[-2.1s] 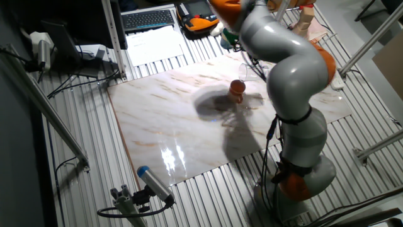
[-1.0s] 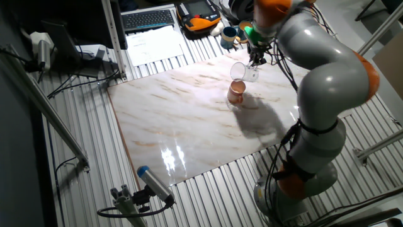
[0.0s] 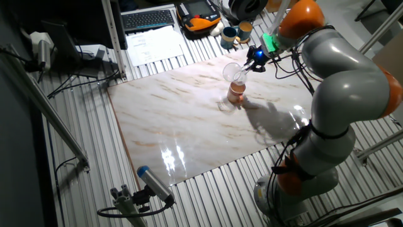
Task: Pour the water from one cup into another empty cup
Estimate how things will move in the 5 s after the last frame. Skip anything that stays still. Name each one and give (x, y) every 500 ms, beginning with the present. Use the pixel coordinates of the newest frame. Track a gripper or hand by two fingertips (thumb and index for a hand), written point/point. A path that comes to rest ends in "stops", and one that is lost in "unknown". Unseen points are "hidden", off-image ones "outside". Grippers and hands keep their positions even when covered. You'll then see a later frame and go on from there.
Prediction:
clear plastic cup: (235, 74) (232, 77) (229, 81) (228, 84) (227, 87) (226, 89) (224, 91) stops
gripper: (245, 66)/(246, 69) (241, 70)/(243, 73) (239, 72)/(240, 76) (237, 76)/(239, 79) (237, 78)/(238, 81) (235, 81)/(237, 84) (234, 83)/(235, 86) stops

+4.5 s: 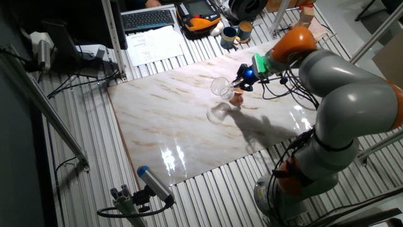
clear plastic cup: (222, 88) (222, 90) (221, 92) (221, 94) (222, 96) (221, 95) (219, 94) (218, 94) (218, 96) stops
human hand: (159, 4)/(156, 7) (163, 4)/(160, 6) (167, 3)/(164, 5) (171, 2)/(167, 4) outside outside outside outside outside outside outside
gripper: (233, 83)/(234, 86) (233, 84)/(233, 88) (231, 87)/(232, 90) (231, 87)/(232, 90) (231, 87)/(232, 90) (229, 87)/(231, 90) (229, 86)/(230, 89) (228, 87)/(229, 90) (228, 89)/(229, 93) stops

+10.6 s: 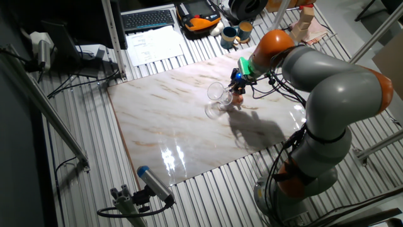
clear plastic cup: (219, 93) (218, 94) (217, 94) (215, 94) (210, 93) (206, 91) (201, 93) (198, 93) (197, 94) stops
gripper: (229, 87)/(230, 90) (229, 87)/(230, 90) (228, 87)/(229, 90) (226, 87)/(227, 90) (220, 86)/(221, 89) (216, 85)/(217, 88) (211, 86)/(212, 89) (209, 87)/(210, 90) (208, 89)/(208, 92) stops

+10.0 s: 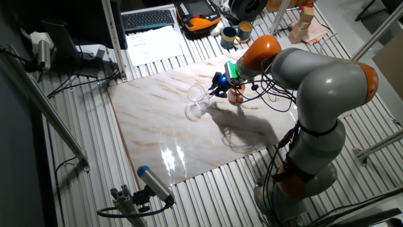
clear plastic cup: (199, 96) (199, 96) (199, 97) (198, 97) (198, 97) (196, 95) (193, 90) (190, 86) stops
gripper: (209, 90)/(210, 94) (209, 90)/(210, 94) (209, 90)/(210, 94) (209, 90)/(210, 94) (209, 90)/(210, 94) (207, 89)/(208, 92) (204, 84)/(205, 87) (200, 79)/(201, 82) stops

